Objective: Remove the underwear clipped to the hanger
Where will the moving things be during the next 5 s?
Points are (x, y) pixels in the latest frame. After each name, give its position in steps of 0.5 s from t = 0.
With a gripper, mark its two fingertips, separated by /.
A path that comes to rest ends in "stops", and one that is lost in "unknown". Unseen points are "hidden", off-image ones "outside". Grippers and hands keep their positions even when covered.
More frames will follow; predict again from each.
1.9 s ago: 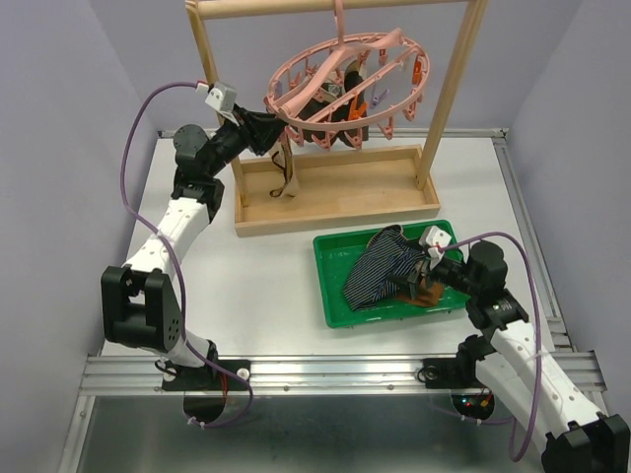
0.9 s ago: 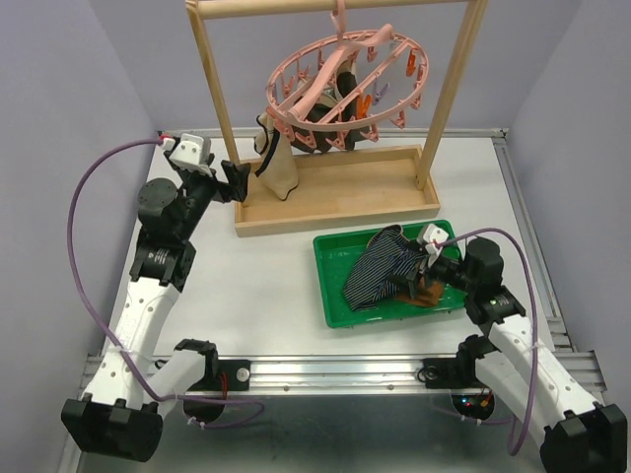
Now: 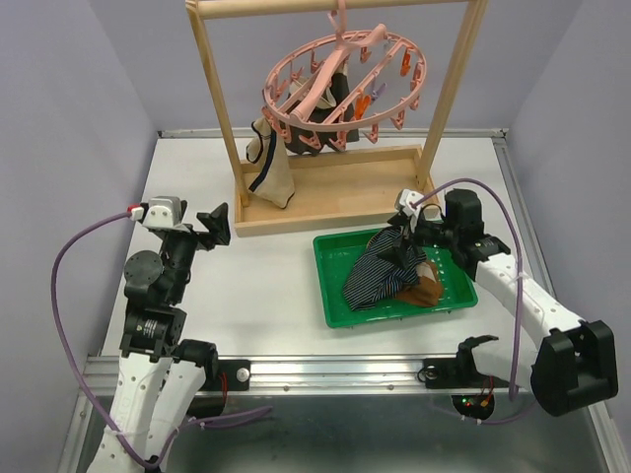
beige underwear with navy trim: (270, 166) (290, 162) (268, 163) (279, 153) (270, 146) (278, 162) (297, 185) (320, 199) (324, 201) stops
dark olive underwear with cream waistband: (320, 113) (316, 110) (319, 112) (317, 109) (321, 110) (326, 114) (300, 119) (298, 121) (292, 127) stops
robot's left gripper: (187, 201)/(225, 202) (187, 210)/(224, 210) (184, 221)/(220, 219) (184, 223)/(220, 221) (184, 225)/(221, 222) (184, 224)/(221, 221) (204, 208)/(236, 208) (239, 163)/(261, 161) (272, 152)/(288, 149) (277, 144)/(292, 141) (268, 134)/(283, 132)
robot's right gripper: (375, 254)/(385, 223) (334, 259)/(339, 225) (283, 212)/(304, 186) (265, 175)/(293, 157) (277, 165)/(294, 158) (288, 183)/(288, 183) (300, 196)/(300, 196) (328, 206)/(328, 206) (334, 207)/(334, 207) stops

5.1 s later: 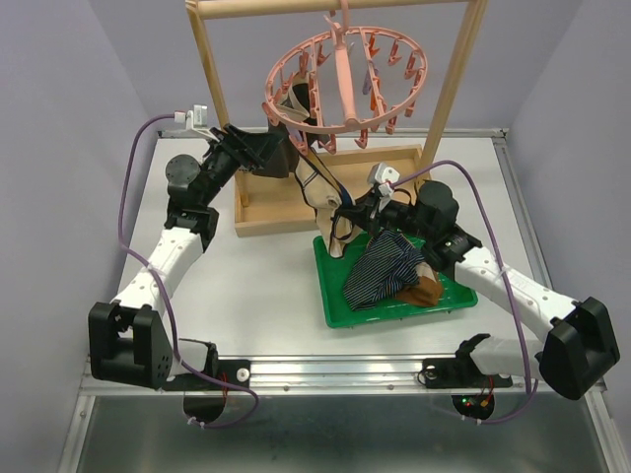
beige underwear with navy trim: (325, 202) (327, 205) (327, 205) (327, 205) (335, 221) (351, 235) (371, 252) (380, 263) (385, 266) stops
robot's left gripper: (268, 133)/(283, 132) (276, 137)/(288, 133) (287, 134)/(297, 134) (295, 127)/(300, 127) (297, 125)/(298, 126) (269, 131)/(288, 132) (229, 154)/(261, 158) (202, 186)/(239, 188) (205, 212)/(237, 206) (222, 217)/(251, 214) (229, 213)/(257, 211)
robot's right gripper: (335, 209)/(336, 209) (335, 213)/(335, 213) (335, 213)/(335, 213) (334, 215)/(334, 215) (334, 215)/(334, 215) (344, 221)/(344, 221) (366, 240)/(366, 239) (384, 256)/(384, 256) (389, 267)/(390, 267) (389, 284)/(407, 254) (385, 257)/(407, 226)

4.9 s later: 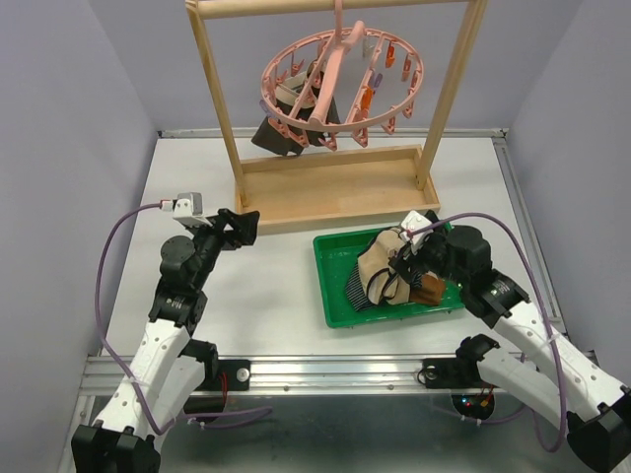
robot's left gripper: (228, 213)/(256, 211) (231, 211)/(258, 210) (228, 213)/(255, 211) (226, 217)/(254, 216) (223, 219)/(252, 219) (221, 223)/(251, 223) (218, 223)/(249, 223) stops
robot's right gripper: (387, 257)/(410, 227) (374, 270)/(389, 236) (361, 260)/(372, 225) (348, 249)/(358, 215) (333, 228)/(345, 196) (318, 215)/(332, 186) (307, 201)/(326, 174) (292, 173)/(316, 151) (287, 169)/(312, 152) (280, 146)/(302, 135) (292, 148)/(292, 148)

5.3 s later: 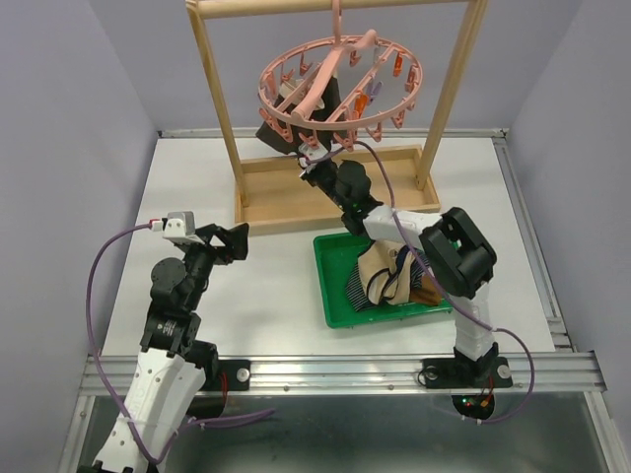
dark olive underwear with cream waistband: (298, 116) (302, 114) (307, 111) (315, 113) (312, 123) (295, 149) (300, 181) (314, 195) (325, 191) stops
robot's left gripper: (215, 225)/(245, 223) (216, 225)/(246, 224) (218, 226)/(248, 224) (218, 226)/(249, 224) (218, 225)/(248, 224) (216, 223)/(247, 224) (223, 214)/(251, 216) (239, 179)/(264, 182) (259, 158)/(280, 157) (265, 142)/(286, 142) (276, 131)/(298, 133)
robot's right gripper: (297, 152)/(298, 151) (283, 168)/(307, 149) (278, 137)/(304, 123) (309, 123)/(309, 122) (297, 147)/(297, 147) (289, 180)/(289, 180) (315, 204)/(315, 204) (343, 208)/(343, 208) (351, 209)/(351, 209) stops

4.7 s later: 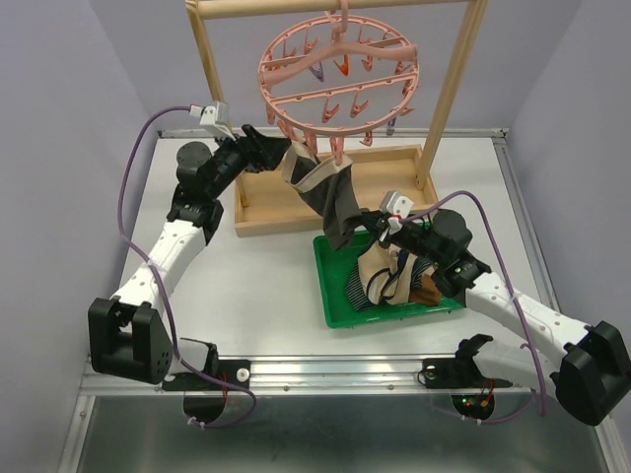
dark olive underwear with cream waistband: (326, 190) (326, 190) (338, 208) (343, 209) (341, 209) (339, 208) (337, 208) (336, 210) (336, 212) (336, 214) (334, 225)
robot's left gripper: (268, 138)/(289, 139) (276, 126)/(296, 127) (284, 121)/(288, 121) (257, 127)/(279, 129) (245, 148)/(271, 153) (275, 164)/(298, 175) (316, 178)/(336, 190) (325, 165)/(346, 174) (317, 145)/(340, 150) (322, 138)/(341, 141) (325, 132)/(339, 135)

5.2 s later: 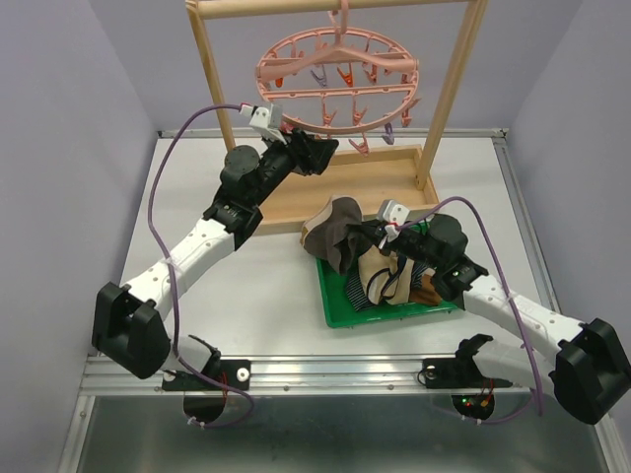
dark olive underwear with cream waistband: (333, 233) (333, 236) (333, 232) (336, 230) (353, 233) (357, 247) (359, 260) (369, 280) (376, 283) (367, 284) (365, 284)
robot's left gripper: (315, 135)/(337, 140) (284, 157)/(310, 168) (271, 213)/(295, 228) (297, 234)/(314, 259) (339, 226)/(353, 245) (354, 221)/(354, 221) (364, 233)/(364, 233) (377, 260)/(385, 271) (379, 235)/(397, 264) (355, 235)/(374, 262) (359, 221)/(380, 249)
robot's right gripper: (352, 224)/(352, 224) (346, 229)/(346, 229) (344, 225)/(344, 225) (349, 217)/(349, 217) (354, 221)/(354, 221) (367, 226)/(390, 192) (418, 204)/(458, 187) (444, 211)/(484, 210) (452, 220)/(490, 225) stops

